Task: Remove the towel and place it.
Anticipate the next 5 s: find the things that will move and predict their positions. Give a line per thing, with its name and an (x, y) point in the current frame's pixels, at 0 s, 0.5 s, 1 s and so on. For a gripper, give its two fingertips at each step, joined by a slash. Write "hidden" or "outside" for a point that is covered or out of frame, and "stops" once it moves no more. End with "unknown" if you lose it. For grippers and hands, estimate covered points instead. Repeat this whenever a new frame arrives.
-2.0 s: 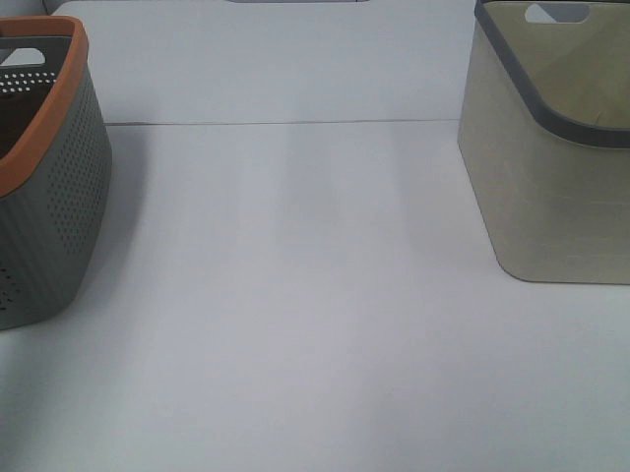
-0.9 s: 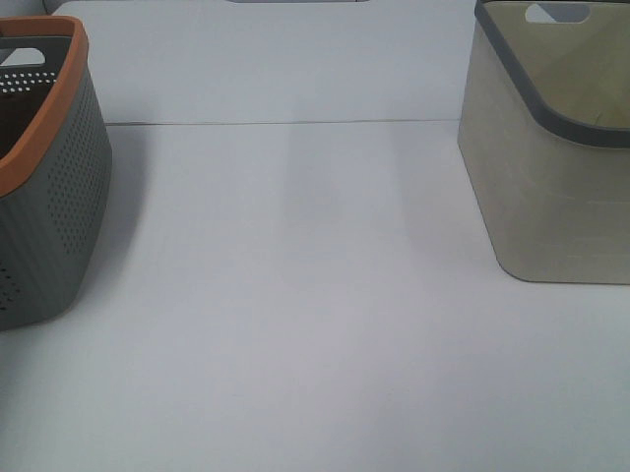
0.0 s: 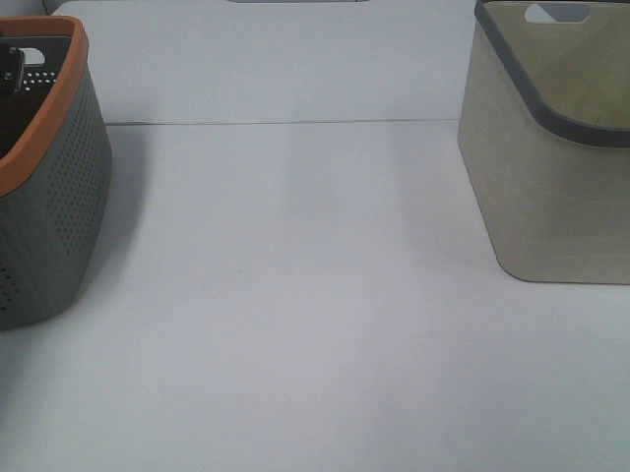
brown towel: (14, 120) (14, 120) (14, 120) (14, 120) (14, 118) (14, 113) (14, 97) (40, 71) (192, 91) (363, 126) (361, 142)
right gripper: outside outside outside outside outside outside outside outside (557, 71)/(563, 53) (529, 29)/(543, 13) (481, 50)/(503, 1)

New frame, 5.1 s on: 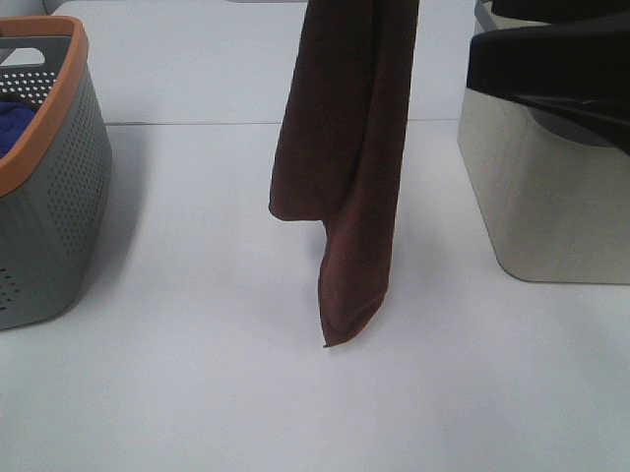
brown towel: (350, 146) (398, 153) (393, 153) (385, 153) (384, 153) (385, 154) (388, 155) (391, 154) (392, 156) (396, 154) (387, 141)
right gripper: (469, 62)/(492, 2) (421, 75)/(444, 9) (382, 129)/(412, 63) (343, 187)/(381, 119) (347, 224)/(377, 171) (363, 258)/(384, 218) (387, 276)/(397, 247) (397, 265)/(401, 252) (410, 252)/(411, 245) (441, 229)/(442, 222) (479, 188)/(479, 180)

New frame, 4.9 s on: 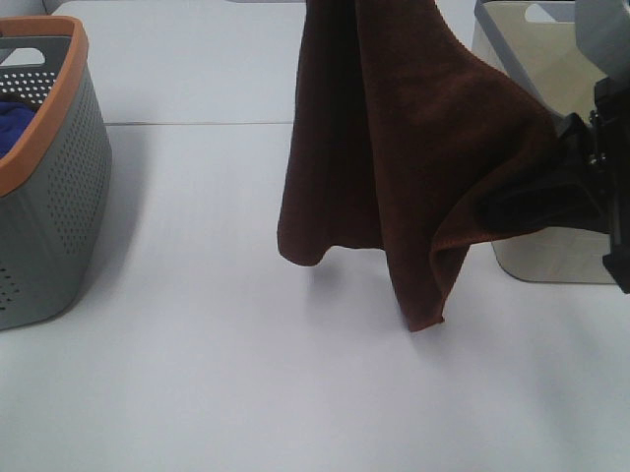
brown towel: (401, 147) (353, 123) (339, 86) (328, 75) (329, 77) (328, 100) (322, 138) (317, 177) (323, 210) (327, 218) (325, 236)
left gripper: outside outside outside outside outside outside outside (187, 193)/(191, 187) (179, 240)/(183, 233) (172, 250)/(177, 243) (160, 280)/(166, 273)
right gripper: (481, 214)/(481, 206) (470, 117)/(470, 109) (451, 49)/(449, 42) (442, 25)/(440, 19) (445, 15)/(442, 10) (448, 48)/(445, 43) (450, 115)/(447, 109) (451, 182)/(448, 176) (461, 256)/(459, 249) (463, 280)/(461, 272) (458, 314)/(459, 306)

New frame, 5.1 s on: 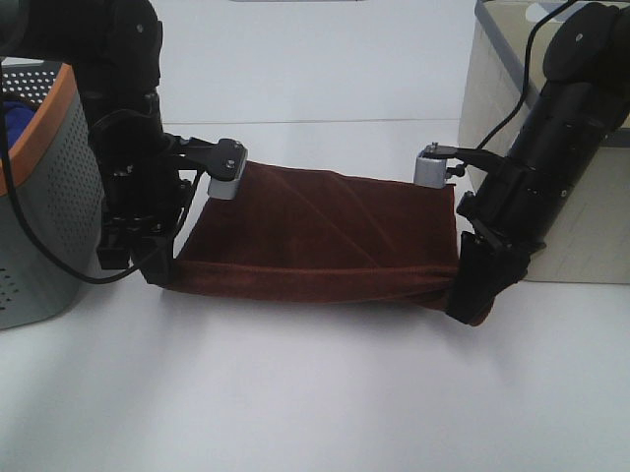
brown towel: (325, 239) (323, 249) (322, 262) stops
left gripper: (159, 284)/(164, 277) (164, 296)/(170, 285) (176, 312)/(182, 294) (204, 216)/(208, 201) (234, 103)/(236, 92) outside outside outside outside outside outside
right gripper: (458, 319)/(459, 311) (440, 320)/(462, 312) (417, 312)/(469, 303) (421, 179)/(485, 173) (429, 27)/(503, 25) outside outside outside outside outside outside

